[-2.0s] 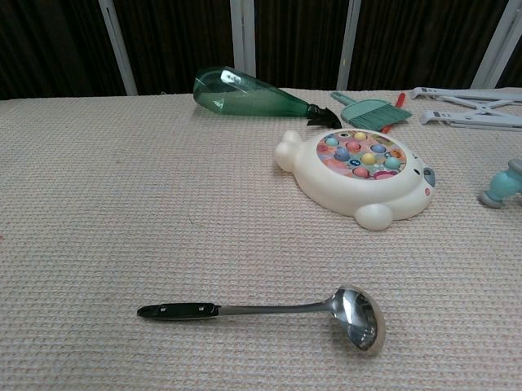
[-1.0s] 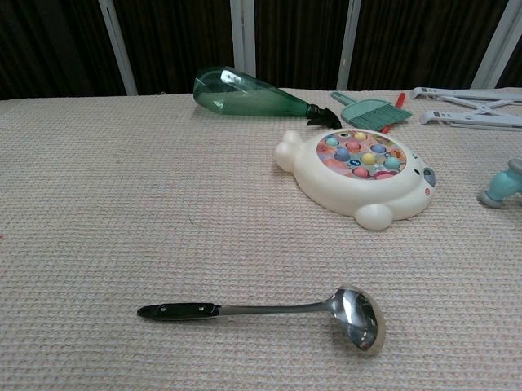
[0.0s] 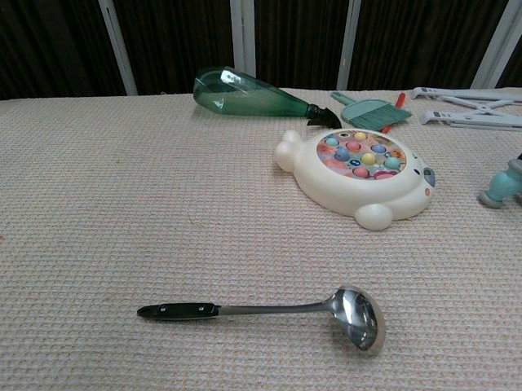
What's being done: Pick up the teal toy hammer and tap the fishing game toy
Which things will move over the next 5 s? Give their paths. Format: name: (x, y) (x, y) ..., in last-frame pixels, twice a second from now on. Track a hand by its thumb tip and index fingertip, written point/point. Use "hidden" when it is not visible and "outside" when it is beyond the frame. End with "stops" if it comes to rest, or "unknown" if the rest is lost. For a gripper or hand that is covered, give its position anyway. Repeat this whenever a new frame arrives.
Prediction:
teal toy hammer: (512, 184) (512, 184) (512, 184) (512, 184) (512, 184) (512, 184) (510, 182) (489, 165) (443, 129) (413, 126) (406, 140)
right robot hand: outside outside outside outside outside outside (520, 180)/(511, 198) (500, 161)/(491, 182) (452, 122)/(443, 147) (420, 117)/(415, 143) (412, 130)/(411, 155)

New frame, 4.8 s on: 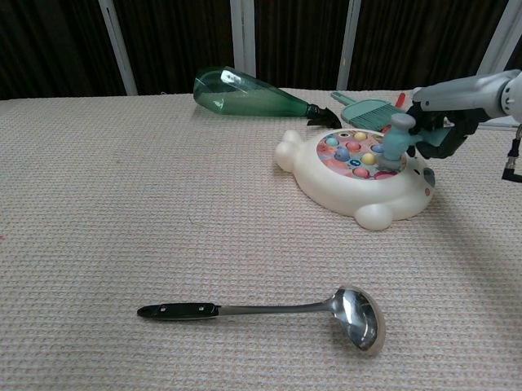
teal toy hammer: (407, 140) (405, 139) (392, 138) (386, 133) (417, 120) (483, 152) (495, 178) (500, 185) (509, 191) (507, 186) (506, 183)
right robot hand: (413, 130)/(411, 155) (410, 129)/(410, 155) (397, 128)/(398, 152) (390, 122)/(392, 146) (423, 110)/(425, 136) (489, 143)/(486, 168) (503, 171)/(500, 194) (508, 178)/(502, 196) (518, 184)/(504, 183) (518, 187)/(498, 178) (516, 187)/(486, 170)

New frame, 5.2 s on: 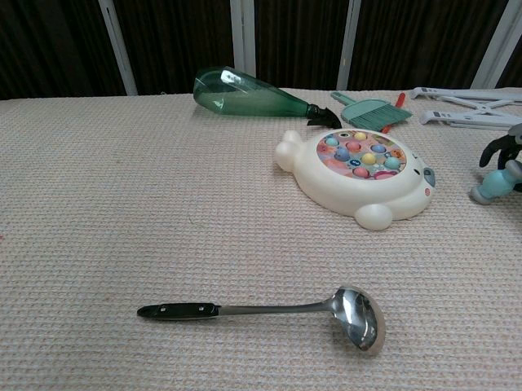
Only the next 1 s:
right robot hand: (515, 187)/(482, 165) (510, 185)/(477, 164) (512, 179)/(478, 142)

